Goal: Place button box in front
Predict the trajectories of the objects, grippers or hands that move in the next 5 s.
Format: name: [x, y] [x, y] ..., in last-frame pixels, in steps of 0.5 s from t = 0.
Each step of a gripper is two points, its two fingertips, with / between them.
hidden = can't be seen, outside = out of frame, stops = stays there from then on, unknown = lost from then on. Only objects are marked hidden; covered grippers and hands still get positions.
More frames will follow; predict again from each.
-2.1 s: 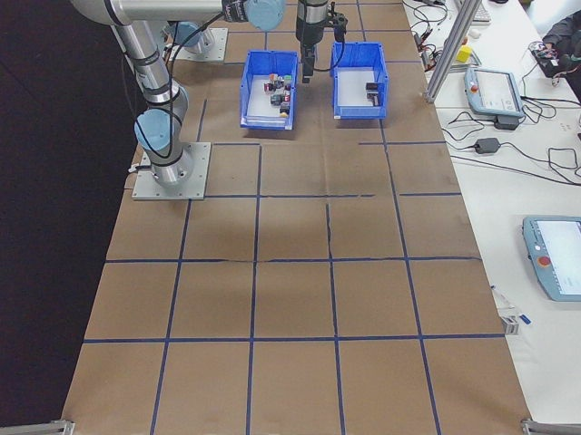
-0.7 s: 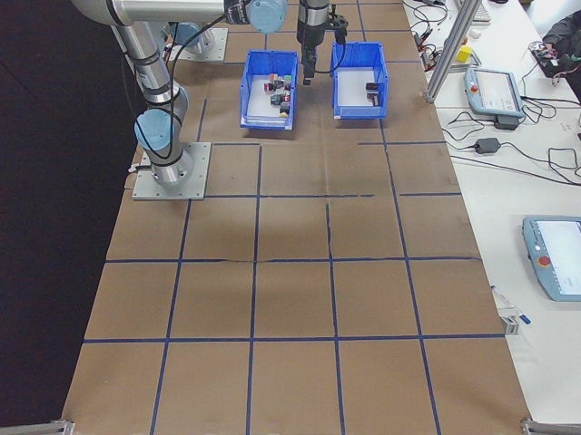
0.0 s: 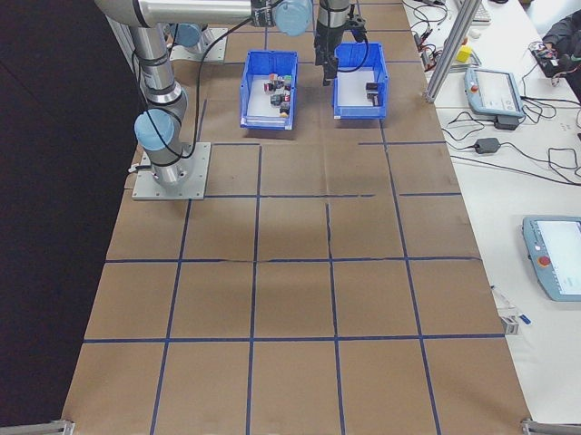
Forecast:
blue bin with colored buttons: [269, 90] [269, 90] [269, 90] [269, 90] [269, 90] [269, 90] [269, 90] [269, 90] [269, 89] [269, 87] [306, 72]
blue bin with black parts: [359, 81] [359, 81] [359, 81] [359, 81] [359, 81] [359, 81] [361, 80] [370, 79] [381, 88] [397, 114] [388, 139]
left gripper: outside outside outside outside outside outside [239, 66]/[261, 66] [240, 73]/[258, 73] [241, 76]/[254, 76] [244, 72]/[251, 72] [278, 51]/[285, 51]
right gripper: [326, 85]/[331, 73] [326, 73]/[339, 66] [327, 60]/[346, 58] [328, 47]/[354, 50] [328, 54]/[350, 57] [328, 62]/[345, 64] [331, 66]/[344, 68] [342, 64]/[351, 64] [355, 69]/[360, 69] [369, 90]/[375, 91] [358, 114]/[365, 115]

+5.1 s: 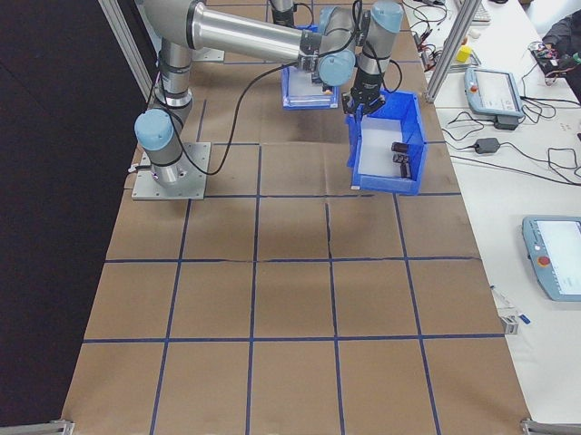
blue bin with colored buttons: [310, 70] [353, 78] [367, 83] [365, 86] stops
blue bin with black parts: [387, 142] [363, 157] [353, 163] [351, 163] [341, 162] [328, 159] [311, 146] [295, 133] [288, 118] [283, 105] [281, 99]
left gripper: [282, 48]/[289, 48] [325, 57]/[331, 57] [338, 63]/[348, 63] [335, 65]/[351, 65] [321, 44]/[341, 46] [304, 15]/[329, 21] outside outside outside outside outside
right gripper: [357, 117]/[363, 118] [330, 134]/[337, 134] [319, 141]/[326, 141] [317, 142]/[324, 142] [309, 140]/[316, 140] [298, 137]/[305, 137] [282, 123]/[289, 123] [268, 110]/[274, 110] [261, 99]/[267, 99] [255, 88]/[262, 88] [252, 84]/[258, 84]

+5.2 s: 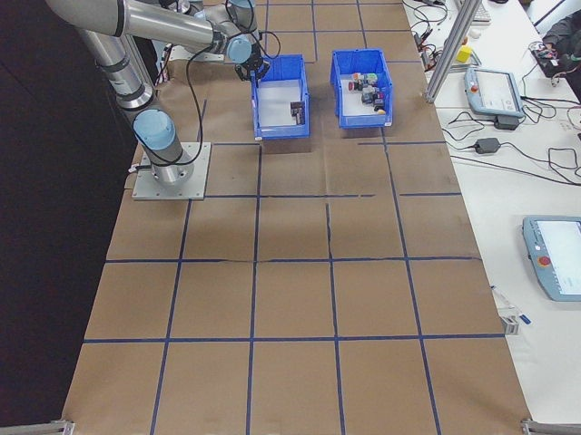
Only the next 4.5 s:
right gripper: [251, 82]/[257, 82] [250, 83]/[261, 83] [249, 85]/[265, 84] [253, 85]/[272, 84] [267, 82]/[289, 84] [281, 79]/[306, 83] [290, 81]/[308, 80] [298, 84]/[307, 77] [302, 87]/[305, 75] [300, 88]/[303, 75]

